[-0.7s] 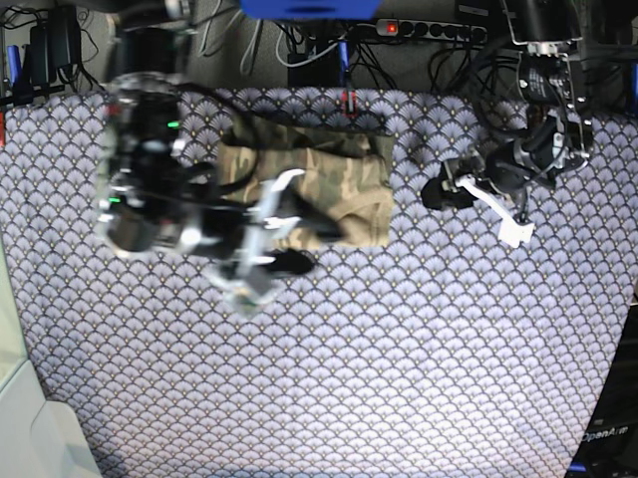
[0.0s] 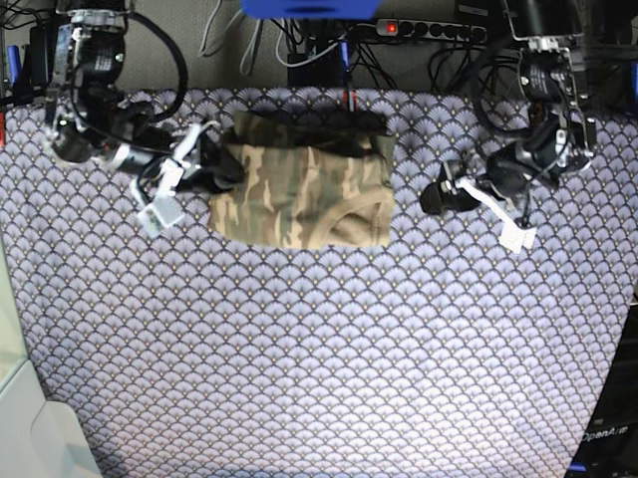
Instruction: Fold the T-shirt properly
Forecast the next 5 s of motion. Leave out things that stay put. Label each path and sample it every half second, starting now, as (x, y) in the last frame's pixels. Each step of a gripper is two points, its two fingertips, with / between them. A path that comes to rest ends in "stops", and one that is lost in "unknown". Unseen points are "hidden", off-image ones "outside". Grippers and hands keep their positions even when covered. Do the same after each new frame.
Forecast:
left gripper: (244, 174)/(235, 185) (263, 175)/(253, 188) (282, 176)/(271, 191) (276, 194)/(265, 206) (302, 191)/(294, 201) (376, 211)/(367, 222) (369, 203)/(361, 215) (328, 203)/(321, 215) (190, 222)/(184, 229) (222, 193)/(217, 203) (242, 157)/(236, 167)
right gripper: (421, 199)/(427, 211) (450, 196)/(456, 208) (480, 193)/(486, 206) (483, 188)/(489, 200) (483, 186)/(489, 199) (483, 186)/(489, 199) (479, 181)/(485, 194) (463, 168)/(469, 181) (401, 131)/(406, 143) (354, 137)/(359, 149) (356, 186)/(361, 198)

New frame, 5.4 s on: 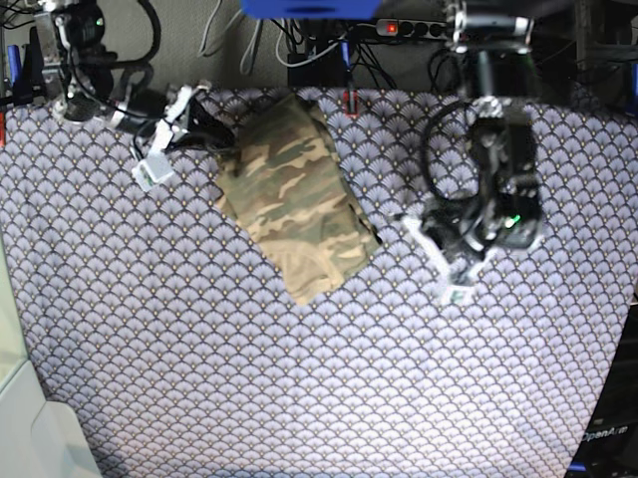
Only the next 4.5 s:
left gripper: (236, 139)/(229, 147) (196, 184)/(191, 192) (234, 141)/(228, 151) (211, 112)/(205, 121) (145, 74)/(139, 83) outside outside outside outside outside
right gripper: (402, 221)/(408, 233) (367, 192)/(373, 203) (334, 224)/(340, 235) (326, 255)/(332, 266) (416, 235)/(421, 247) outside outside outside outside (397, 24)/(402, 32)

